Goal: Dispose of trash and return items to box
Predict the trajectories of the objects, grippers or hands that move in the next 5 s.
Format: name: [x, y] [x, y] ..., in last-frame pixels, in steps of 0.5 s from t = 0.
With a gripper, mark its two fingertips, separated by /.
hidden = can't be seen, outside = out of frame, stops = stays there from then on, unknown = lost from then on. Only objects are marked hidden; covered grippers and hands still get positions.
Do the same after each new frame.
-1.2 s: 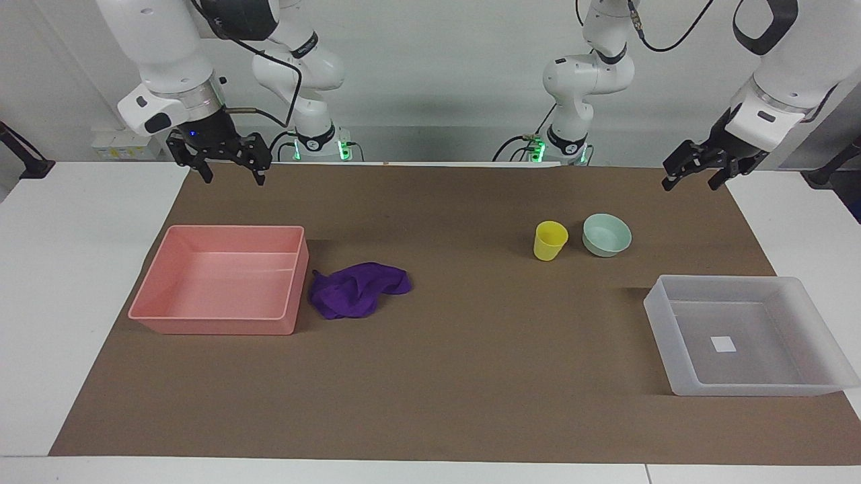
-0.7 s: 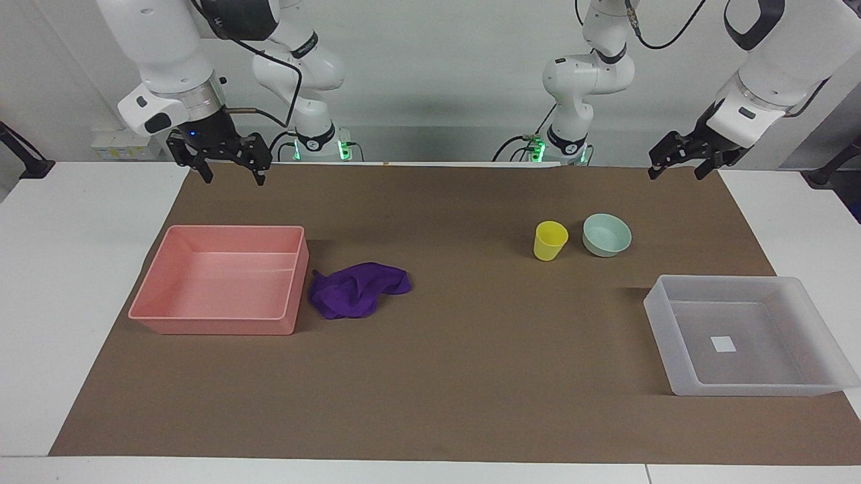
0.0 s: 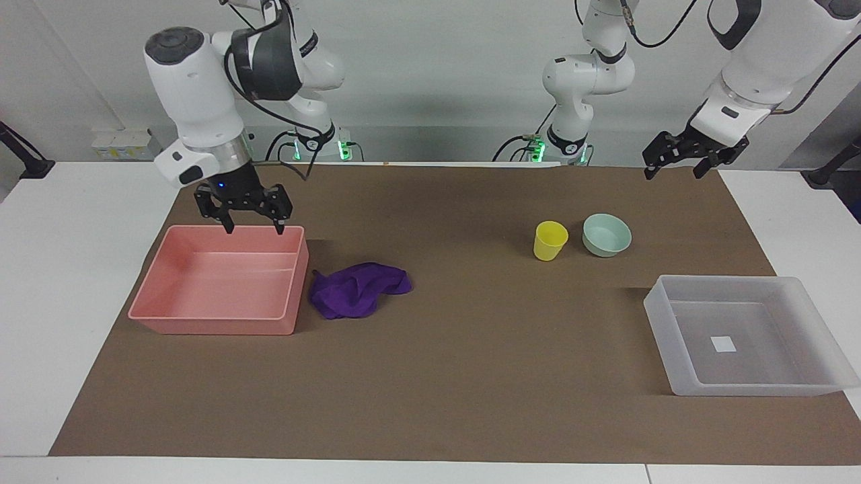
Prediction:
purple cloth: [358, 289] [358, 289] [358, 289] [358, 290] [359, 291] [348, 281] [293, 251] [245, 249] [240, 257] [244, 272] [246, 281]
pale green bowl: [607, 235] [607, 235] [607, 235] [606, 233] [605, 225] [637, 217] [716, 248] [719, 304] [713, 327] stops
robot's left gripper: [650, 176]/[695, 175] [635, 197]/[671, 195] [618, 226]/[649, 225] [610, 229]/[635, 229] [619, 224]/[620, 224] [652, 215]/[653, 215] [737, 250]/[737, 250] [732, 300]/[733, 299] [723, 316]/[727, 315] [734, 308]/[764, 303] [622, 257]/[660, 255]
robot's right gripper: [234, 231]/[281, 232] [296, 274]/[337, 273] [316, 283]/[355, 281] [332, 295]/[369, 293] [344, 298]/[358, 297] [334, 278]/[336, 278] [274, 241]/[276, 242] [219, 239]/[221, 240] [220, 252]/[222, 252] [214, 247]/[233, 254] [204, 225]/[244, 236]

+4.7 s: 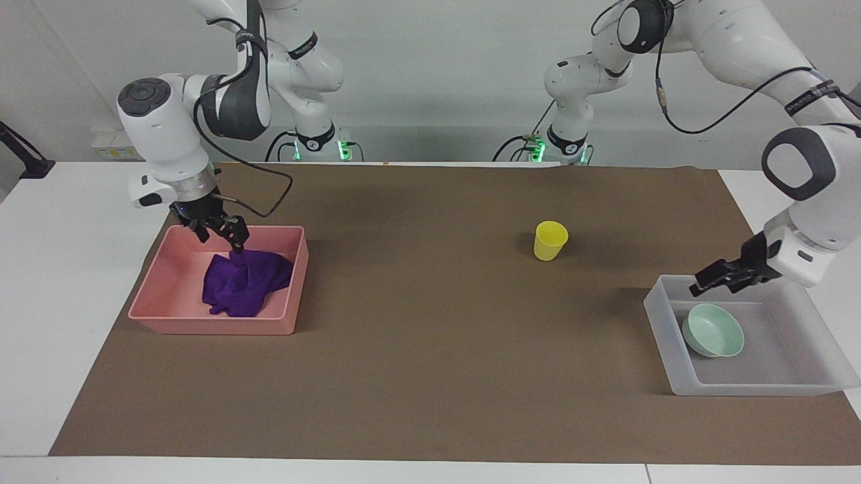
yellow cup: [550, 241] [550, 241] [551, 239] [554, 231] [588, 223] [708, 249] [715, 291] [710, 314] stops
robot's left gripper: [695, 292]/[730, 288] [593, 235]/[631, 235] [551, 235]/[583, 236] [561, 239]/[565, 240] [597, 221]/[599, 221] [722, 251]/[724, 250] [725, 301]/[727, 301] [722, 306]/[723, 306] [718, 314]/[740, 307] [724, 287]/[763, 280] [675, 230]/[721, 227]
robot's right gripper: [206, 239]/[237, 249] [205, 216]/[247, 226] [200, 201]/[245, 209] [188, 193]/[235, 201] [189, 191]/[235, 199] [203, 189]/[252, 195] [207, 183]/[255, 190] [213, 183]/[261, 189] [218, 180]/[266, 186] [213, 180]/[261, 186] [211, 180]/[258, 186]

